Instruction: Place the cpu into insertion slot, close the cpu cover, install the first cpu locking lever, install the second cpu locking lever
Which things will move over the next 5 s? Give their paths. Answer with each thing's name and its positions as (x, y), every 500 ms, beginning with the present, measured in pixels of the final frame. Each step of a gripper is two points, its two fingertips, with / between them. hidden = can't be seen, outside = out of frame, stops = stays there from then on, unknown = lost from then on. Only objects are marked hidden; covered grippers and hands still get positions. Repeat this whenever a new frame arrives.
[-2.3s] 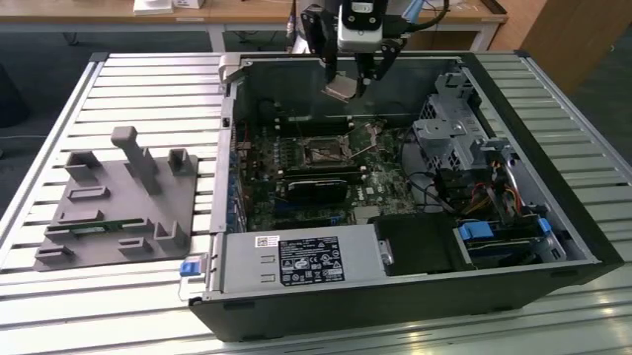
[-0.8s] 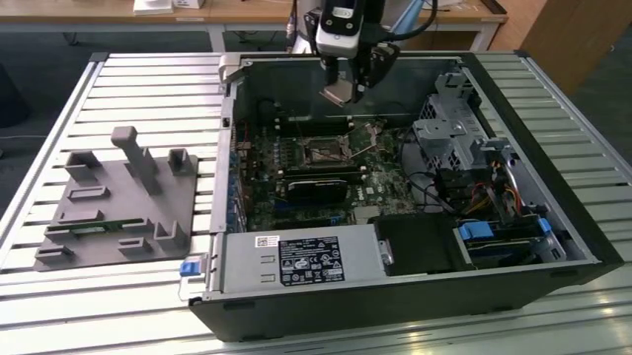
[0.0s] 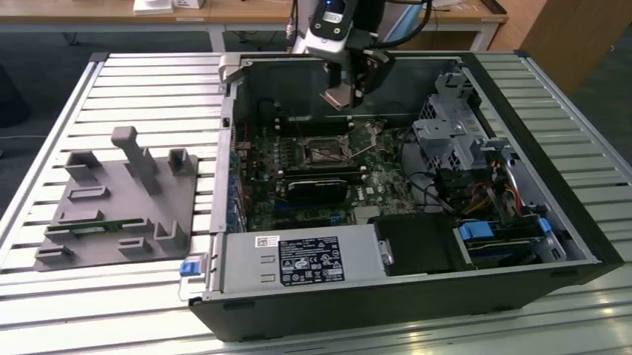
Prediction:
silver square CPU: (339, 97) (339, 99) (339, 102) (338, 103) (337, 105) (336, 108) (336, 110) (335, 114) (335, 117) stops
gripper: (353, 113)/(334, 97) (352, 118)/(337, 100) (351, 120)/(338, 102) (350, 122)/(339, 104) (348, 124)/(339, 106) (345, 127)/(337, 108) (344, 130)/(338, 111) (343, 133)/(339, 114) (344, 137)/(339, 118) stops

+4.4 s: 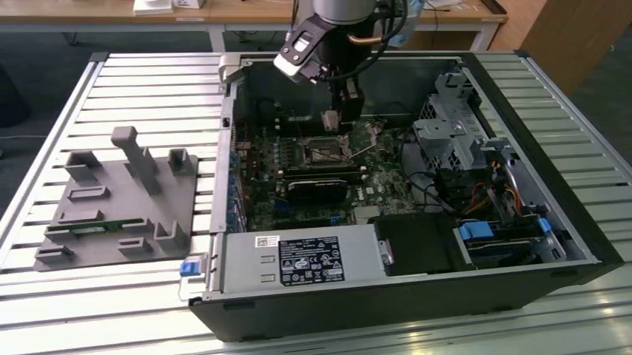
silver square CPU: (335, 119) (334, 119) (333, 118) (331, 119) (330, 121) (328, 124) (327, 128) (326, 132) stops
gripper: (343, 138)/(338, 120) (342, 137)/(337, 119) (340, 136)/(335, 119) (339, 137)/(334, 120) (337, 139)/(332, 121) (337, 142)/(332, 125) (335, 147)/(330, 129) (331, 150)/(327, 133) stops

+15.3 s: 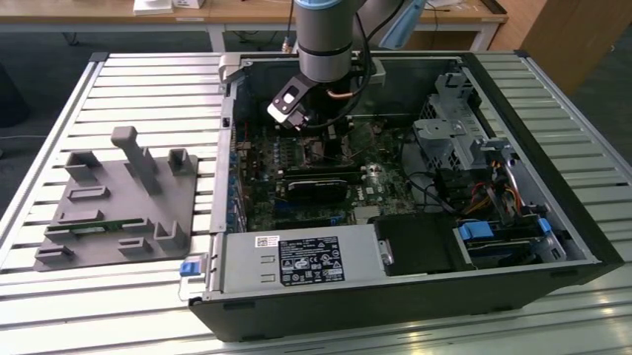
gripper: (328, 166)/(325, 149) (329, 167)/(325, 149) (329, 168)/(325, 148) (329, 168)/(325, 148) (329, 167)/(325, 147) (329, 164)/(325, 144) (329, 161)/(325, 142) (329, 158)/(327, 145) (328, 152)/(327, 148) stops

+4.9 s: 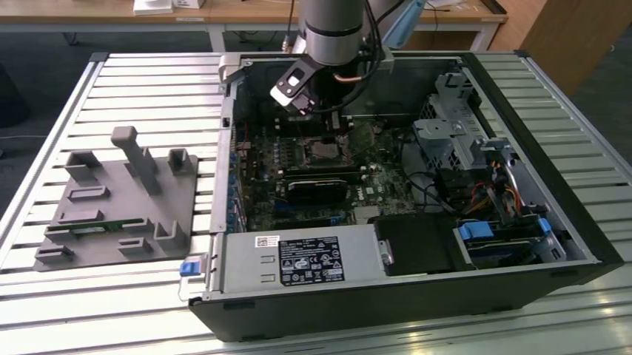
gripper: (328, 149)/(328, 148) (328, 147)/(328, 147) (328, 146)/(328, 145) (328, 144)/(328, 144) (328, 142)/(328, 142) (328, 137)/(328, 136) (328, 131)/(328, 131) (327, 130)/(327, 130) (329, 132)/(329, 131) (337, 132)/(337, 131) (338, 132)/(338, 132)

